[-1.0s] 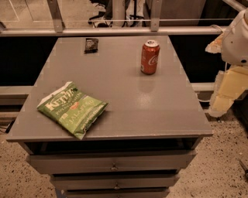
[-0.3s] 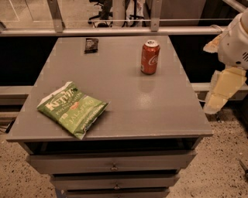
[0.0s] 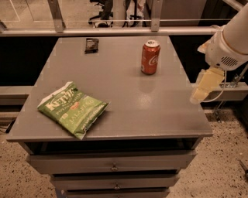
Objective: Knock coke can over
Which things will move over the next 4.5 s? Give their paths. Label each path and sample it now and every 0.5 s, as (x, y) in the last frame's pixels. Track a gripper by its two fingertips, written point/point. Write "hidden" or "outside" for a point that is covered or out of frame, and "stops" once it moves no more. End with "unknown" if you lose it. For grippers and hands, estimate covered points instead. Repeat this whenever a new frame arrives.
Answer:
red Coca-Cola can: (150, 57) (150, 57) (150, 57) (150, 57) (149, 57) (134, 63) (117, 75) (102, 69) (90, 60) (82, 55)
robot gripper: (195, 101)/(199, 49) (184, 93)/(193, 50) (172, 87)/(184, 51) (158, 82)/(169, 51) (146, 81)/(154, 52) (139, 82)/(142, 52) (136, 82)/(137, 49) (140, 81)/(141, 47) (151, 78)/(153, 41) (167, 76)/(170, 37)

